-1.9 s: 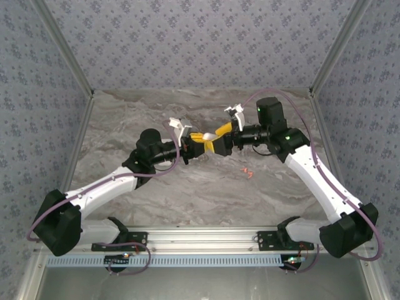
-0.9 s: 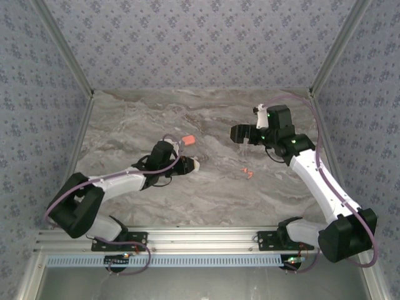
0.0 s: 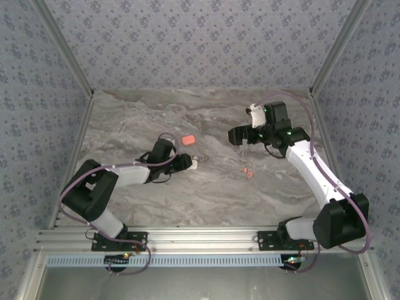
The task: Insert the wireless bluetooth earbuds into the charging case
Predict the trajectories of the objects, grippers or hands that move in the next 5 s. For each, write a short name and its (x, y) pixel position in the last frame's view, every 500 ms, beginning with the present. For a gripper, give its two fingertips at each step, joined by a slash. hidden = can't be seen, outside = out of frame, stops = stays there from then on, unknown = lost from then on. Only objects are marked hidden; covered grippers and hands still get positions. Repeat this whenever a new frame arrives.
orange charging case: (188, 140) (188, 140) (188, 140) (190, 140) (192, 140) (196, 134) (205, 128) (209, 129) (209, 129) (210, 128) (212, 130)
robot's left gripper: (182, 164)/(190, 161) (154, 144)/(166, 139) (136, 145)/(150, 136) (136, 150)/(153, 141) (136, 152)/(153, 142) (145, 147)/(159, 139) (183, 131)/(191, 128) (203, 133)/(209, 132) (206, 132)/(208, 132) stops
robot's right gripper: (230, 135)/(249, 131) (213, 140)/(222, 123) (195, 146)/(197, 128) (190, 147)/(191, 132) (191, 144)/(191, 137) (198, 138)/(199, 130) (207, 134)/(210, 125) (208, 135)/(213, 126) (208, 135)/(212, 127) (208, 138)/(214, 125) (225, 130)/(240, 114)

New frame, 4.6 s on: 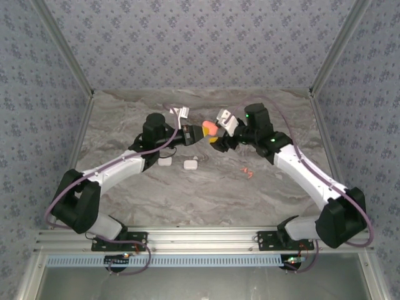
robot's right gripper: (210, 139)/(218, 123) (224, 128)/(240, 115) (221, 131)/(234, 119) (219, 130)/(232, 120) (220, 124)/(234, 115) (243, 122)/(260, 120) (253, 165)/(263, 168) (250, 171)/(257, 172) (248, 173)/(254, 175) (247, 172)/(251, 173) (249, 161)/(252, 162)

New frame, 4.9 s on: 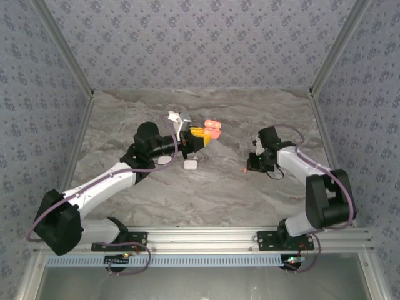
orange earbud: hidden hidden (229, 121) (222, 125) (222, 126) stops
robot's right gripper: (249, 167)/(252, 168) (244, 138)/(247, 137) (228, 122)/(230, 120) (223, 125)/(225, 122) (222, 128)/(224, 126) (219, 130)/(222, 126) (220, 131)/(222, 127) (224, 129)/(226, 126) (223, 130)/(225, 127) (222, 130)/(224, 127) (221, 133)/(224, 128)

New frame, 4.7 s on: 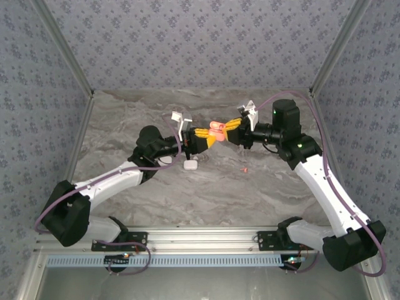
orange earbud: (244, 169) (244, 169) (244, 169) (244, 169) (244, 169) (244, 169) hidden hidden (243, 135) (232, 134) (222, 133)
robot's right gripper: (222, 131)/(224, 128) (221, 133)/(225, 127) (239, 121)/(250, 116) (245, 164)/(256, 165) (244, 167)/(251, 167) (243, 169)/(248, 169) (243, 168)/(247, 168) (249, 146)/(252, 145) (239, 131)/(243, 128) (223, 129)/(225, 125) (219, 133)/(222, 128)

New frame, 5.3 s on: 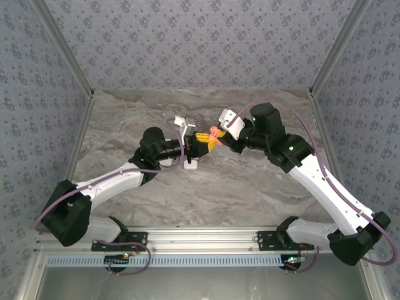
orange charging case: (217, 136) (217, 136) (217, 136) (217, 136) (217, 137) (213, 136) (204, 132) (198, 136) (194, 143) (192, 146) (191, 148)
robot's left gripper: (214, 139)/(215, 142) (214, 140)/(215, 142) (214, 140)/(215, 142) (214, 140)/(215, 142) (214, 140)/(215, 142) (214, 140)/(215, 142) (205, 136)/(206, 137) (190, 143)/(192, 143) (191, 146)/(193, 145) (185, 148)/(194, 145) (159, 129)/(175, 126)
robot's right gripper: (217, 134)/(220, 129) (214, 137)/(217, 130) (220, 129)/(232, 112) (217, 138)/(228, 128) (214, 143)/(223, 132) (217, 145)/(226, 132) (240, 128)/(258, 126) (243, 134)/(262, 135) (243, 135)/(262, 136) (246, 133)/(266, 135) (264, 140)/(286, 144)

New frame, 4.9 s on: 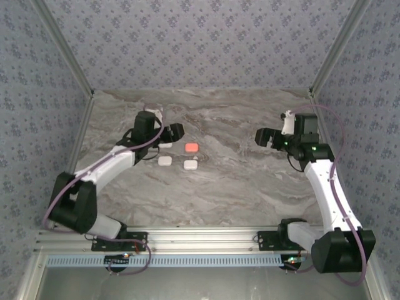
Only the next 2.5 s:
robot's left gripper: (169, 131)/(182, 129) (121, 145)/(144, 140) (107, 152)/(130, 147) (111, 152)/(134, 150) (116, 149)/(138, 148) (114, 143)/(135, 141)
robot's right gripper: (258, 135)/(279, 139) (275, 151)/(297, 157) (273, 152)/(294, 156) (266, 147)/(287, 148) (266, 143)/(287, 145) (266, 144)/(287, 144)

